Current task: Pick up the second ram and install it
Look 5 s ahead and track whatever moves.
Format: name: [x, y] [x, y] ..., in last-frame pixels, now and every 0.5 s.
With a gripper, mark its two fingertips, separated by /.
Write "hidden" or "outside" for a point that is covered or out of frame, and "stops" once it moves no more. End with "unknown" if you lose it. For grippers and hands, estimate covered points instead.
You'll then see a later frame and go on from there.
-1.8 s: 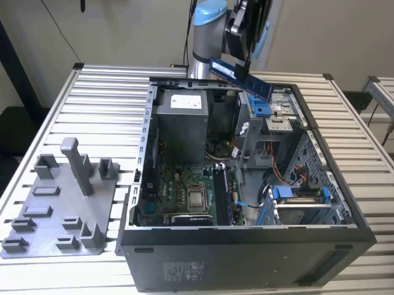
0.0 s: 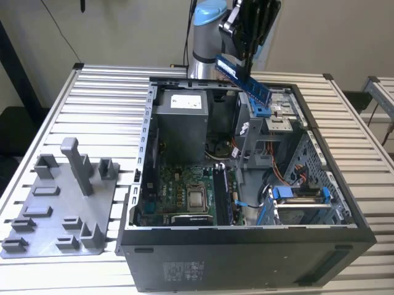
RAM stick: [242, 81] [242, 81] [243, 82] [243, 83] [243, 83] [242, 84] [241, 85] [240, 86] [240, 87] stops
black two-finger gripper: [241, 81]/[244, 79] [242, 82]/[244, 80] [242, 83]/[245, 81] [242, 83]/[245, 81] [242, 84]/[245, 82] [242, 84]/[244, 83] [241, 85]/[244, 83] [240, 85]/[243, 84] [240, 86]/[243, 85] stops

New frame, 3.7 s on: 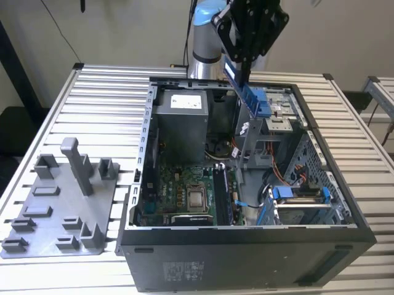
RAM stick: [240, 86] [240, 87] [240, 89] [240, 90] [240, 91] [240, 92] [240, 93] [239, 96] [239, 98] [239, 101] [239, 103]
black two-finger gripper: [240, 85]/[243, 84] [240, 86]/[243, 85] [240, 87]/[243, 87] [240, 88]/[243, 88] [239, 89]/[243, 89] [239, 90]/[243, 90] [239, 91]/[243, 91] [239, 93]/[242, 93] [238, 94]/[242, 94] [238, 97]/[242, 97] [238, 100]/[241, 100]

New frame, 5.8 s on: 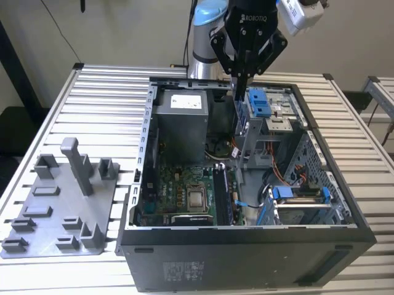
RAM stick: [239, 104] [239, 104] [238, 106] [237, 108] [237, 110] [237, 113] [236, 118] [235, 123] [234, 127] [233, 131] [232, 135]
black two-finger gripper: [237, 101]/[241, 101] [237, 101]/[241, 101] [237, 102]/[240, 102] [236, 103]/[240, 103] [236, 105]/[240, 105] [235, 109]/[239, 109] [234, 114]/[238, 114] [233, 119]/[237, 119] [232, 123]/[236, 123] [231, 127]/[235, 127] [230, 130]/[234, 130]

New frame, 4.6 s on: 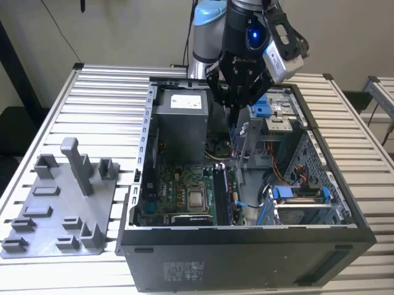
RAM stick: [233, 132] [232, 135] [231, 139] [231, 143] [229, 148] [229, 153] [228, 157] [227, 161] [226, 165] [226, 169] [225, 173]
black two-finger gripper: [231, 127]/[235, 127] [230, 131]/[233, 131] [229, 135]/[232, 135] [228, 139]/[232, 139] [227, 145]/[231, 145] [227, 149]/[230, 149] [226, 153]/[229, 153] [225, 157]/[229, 157] [224, 161]/[228, 161] [224, 165]/[227, 165] [223, 170]/[227, 170]

